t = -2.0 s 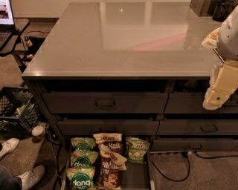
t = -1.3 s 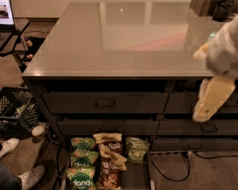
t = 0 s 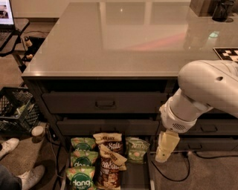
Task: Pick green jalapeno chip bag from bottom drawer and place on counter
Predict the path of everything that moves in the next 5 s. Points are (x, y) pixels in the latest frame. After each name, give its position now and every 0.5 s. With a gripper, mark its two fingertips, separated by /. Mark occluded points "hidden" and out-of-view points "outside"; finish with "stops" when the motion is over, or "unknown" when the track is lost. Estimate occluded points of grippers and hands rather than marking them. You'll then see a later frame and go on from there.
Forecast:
robot gripper: (160, 160)/(161, 109) (158, 164)/(160, 115) (155, 167)/(157, 123) (153, 167)/(156, 127) (153, 167)/(156, 129) (152, 166)/(157, 131) (152, 165)/(158, 135) (151, 167)/(158, 137) (148, 167)/(156, 139) (144, 165)/(153, 138) (142, 165)/(151, 138)

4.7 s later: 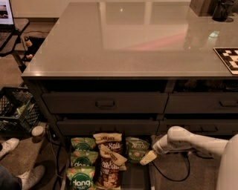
robot gripper: (142, 163)/(152, 137) (142, 165)/(151, 138) (138, 168)/(148, 141) (136, 167)/(146, 139) (135, 164)/(145, 137) (134, 162)/(144, 137) (134, 161)/(143, 137) (134, 159)/(142, 138) (134, 155)/(139, 141) (134, 150)/(136, 146) (134, 150)/(136, 146)

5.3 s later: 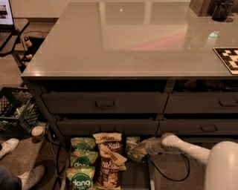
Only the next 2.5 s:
green jalapeno chip bag: (137, 152) (141, 153) (144, 153) (148, 152) (151, 150) (152, 147)
robot gripper: (135, 149)/(138, 146) (140, 150)/(142, 146) (145, 150)/(146, 147) (150, 149)/(151, 145) (152, 146)/(154, 143) (154, 143)/(156, 140)

